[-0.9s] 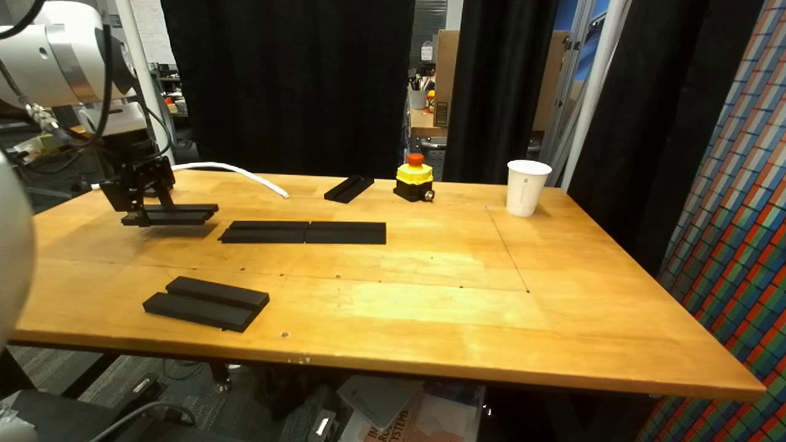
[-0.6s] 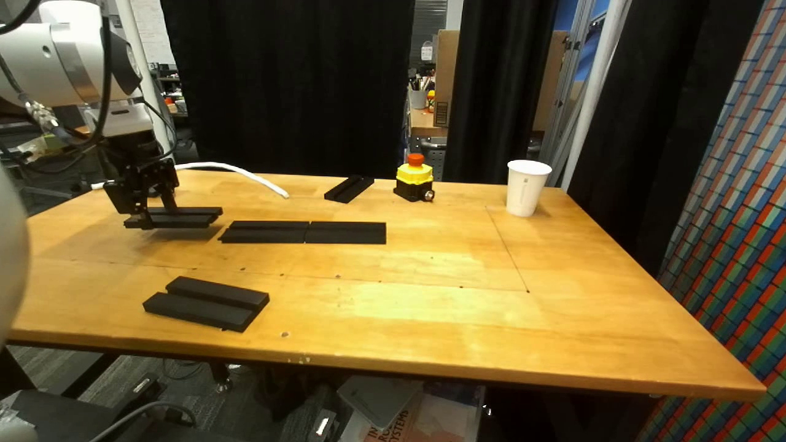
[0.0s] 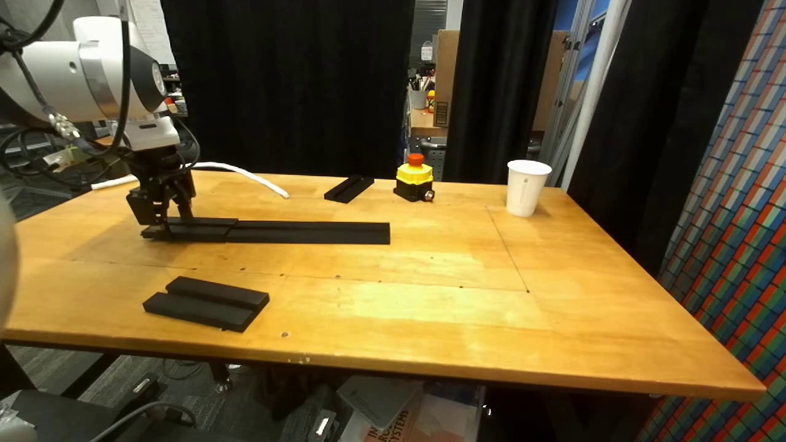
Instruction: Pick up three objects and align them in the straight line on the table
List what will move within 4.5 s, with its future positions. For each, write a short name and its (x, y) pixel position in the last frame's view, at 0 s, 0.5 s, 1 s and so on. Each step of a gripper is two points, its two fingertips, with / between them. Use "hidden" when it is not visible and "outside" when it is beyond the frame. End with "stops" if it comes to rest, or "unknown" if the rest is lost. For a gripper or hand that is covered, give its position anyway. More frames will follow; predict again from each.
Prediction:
black grooved block: (189, 230) (198, 229) (209, 227) stops
black grooved block: (270, 232) (278, 231) (287, 228) stops
black grooved block: (351, 232) (359, 232) (367, 228) stops
gripper: (170, 238)/(188, 222) (180, 238)/(197, 222) (190, 235)/(205, 220) (190, 234)/(205, 218) (185, 232)/(205, 211) (180, 221)/(197, 199) (207, 186)/(213, 163) (292, 171)/(297, 143) (367, 166)/(353, 133) (408, 139)/(349, 106)

